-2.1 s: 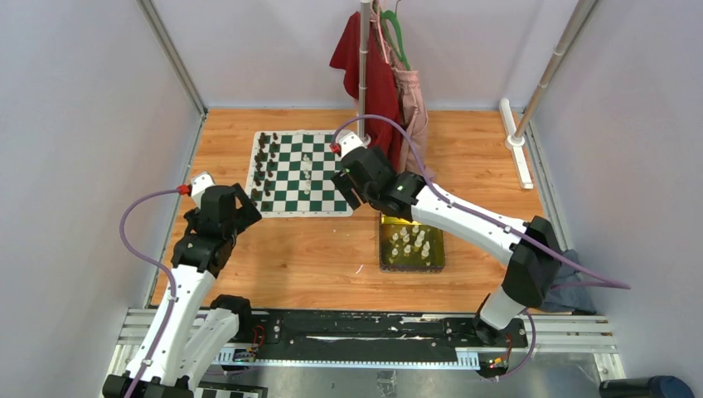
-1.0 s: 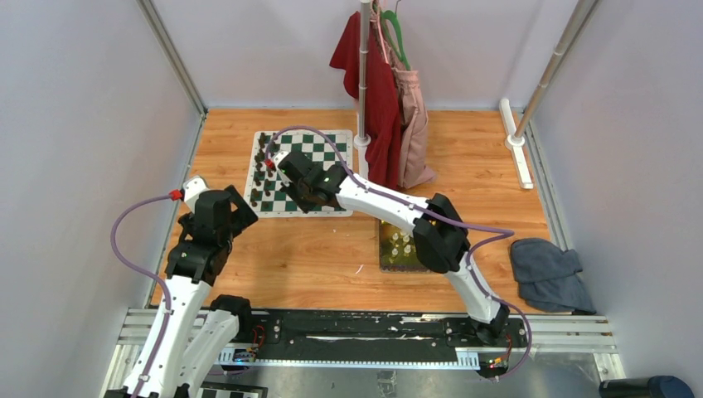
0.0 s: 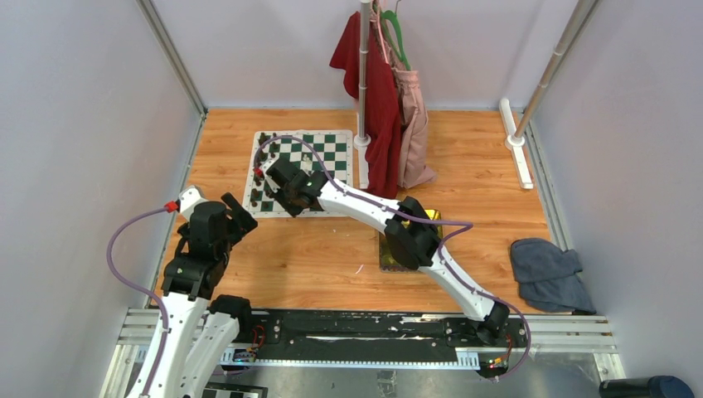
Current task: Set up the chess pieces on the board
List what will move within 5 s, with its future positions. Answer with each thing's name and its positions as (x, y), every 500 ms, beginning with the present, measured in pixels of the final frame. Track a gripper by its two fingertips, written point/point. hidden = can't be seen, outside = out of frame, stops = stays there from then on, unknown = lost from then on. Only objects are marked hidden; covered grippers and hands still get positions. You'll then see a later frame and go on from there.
green and white chessboard: (301, 173) (301, 173) (301, 173) (301, 173) (301, 174) (304, 177) (305, 184) (304, 194) (303, 204) (306, 214) (308, 223)
white chess piece: (305, 157) (305, 157) (305, 157) (305, 157) (306, 157) (309, 160) (310, 167) (310, 177) (310, 187) (312, 196) (313, 204)
white chess piece: (308, 163) (308, 163) hidden hidden hidden hidden hidden hidden (311, 194) (313, 202) (315, 210)
robot's right gripper: (291, 209)/(291, 209) (290, 199)/(290, 199) (294, 200)/(294, 200) (294, 201)/(294, 201) (296, 202)/(296, 202) (300, 206)/(300, 206) (299, 215)/(299, 215) (300, 225)/(300, 225) (296, 238)/(296, 238) (302, 249)/(302, 249) (304, 258)/(304, 258)

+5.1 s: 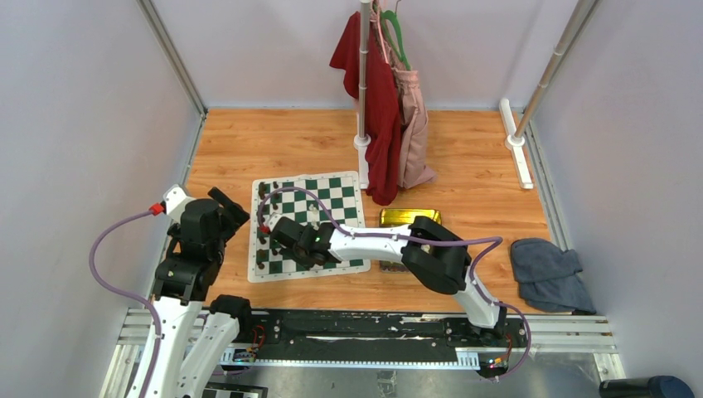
robot's right gripper: (304, 259)/(304, 259) (308, 262)/(308, 262) (302, 264)/(311, 249) (292, 235)/(313, 207) (309, 197)/(316, 190) (308, 210)/(318, 200) (306, 212)/(316, 203) (307, 212)/(316, 204) (307, 212)/(315, 206) stops

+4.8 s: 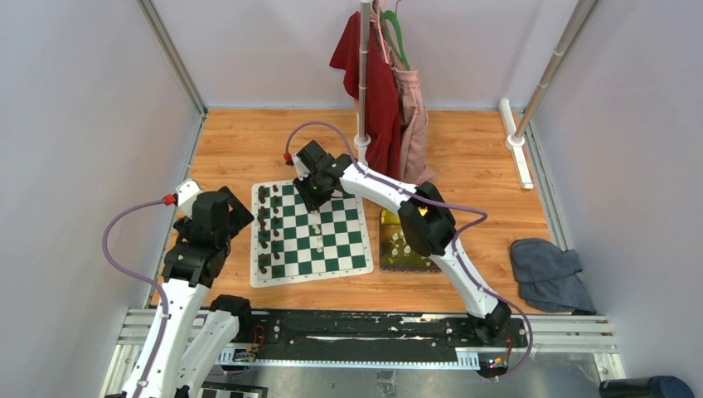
robot's right gripper: (308, 210)/(312, 207) (308, 210)/(312, 207) (308, 211)/(313, 207) (311, 211)/(314, 208) (312, 210)/(314, 209) (312, 210)/(313, 209) (309, 206)/(311, 205) (321, 193)/(322, 192) (329, 183)/(330, 182) stops

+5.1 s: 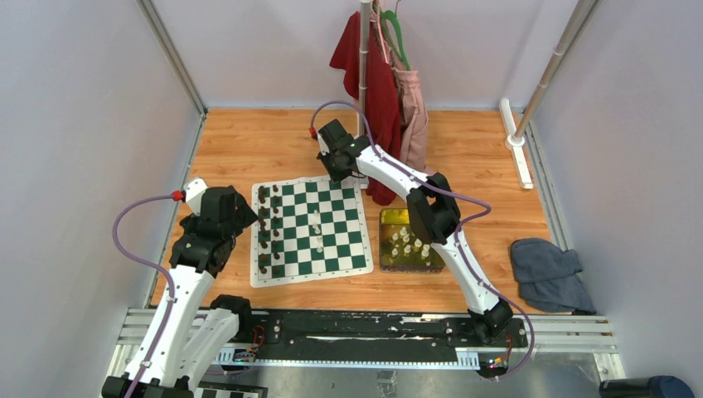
robot's right gripper: (334, 181)/(336, 180) (334, 181)/(336, 180) (334, 183)/(338, 181) (333, 184)/(338, 181) (334, 184)/(338, 181) (334, 184)/(337, 182) (332, 185)/(336, 183) (330, 188)/(339, 182) (330, 189)/(340, 182) (328, 190)/(338, 181) (315, 215)/(324, 205)

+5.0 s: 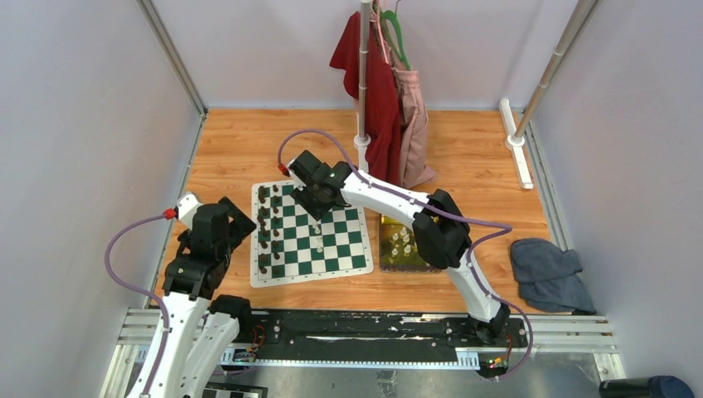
robot's right gripper: (316, 215)/(325, 205) (313, 214)/(322, 204) (310, 218)/(319, 208) (310, 219)/(319, 210) (312, 216)/(320, 208) (311, 213)/(317, 207) (311, 213)/(316, 208) (312, 212)/(317, 208) (314, 213)/(316, 211) (316, 211)/(318, 209) (331, 197)/(332, 196)

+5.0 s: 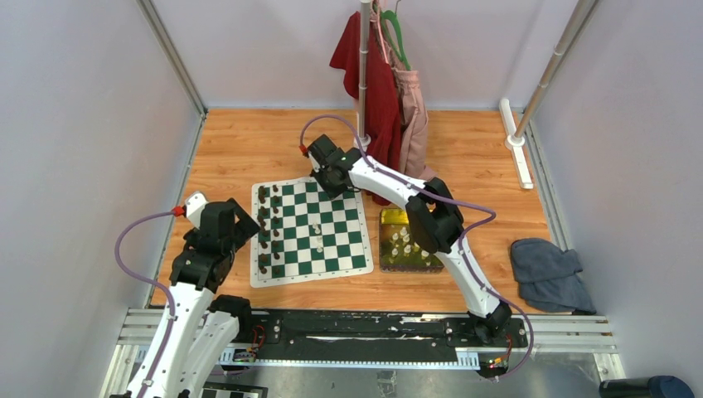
robot's right gripper: (331, 197)/(332, 196) (337, 192)/(338, 191) (336, 191)/(337, 190) (334, 190)/(336, 189) (334, 191)/(335, 190) (335, 193)/(336, 193) (334, 196)/(338, 194) (334, 197)/(339, 193) (335, 200)/(343, 194) (331, 201)/(340, 195) (318, 219)/(325, 211)

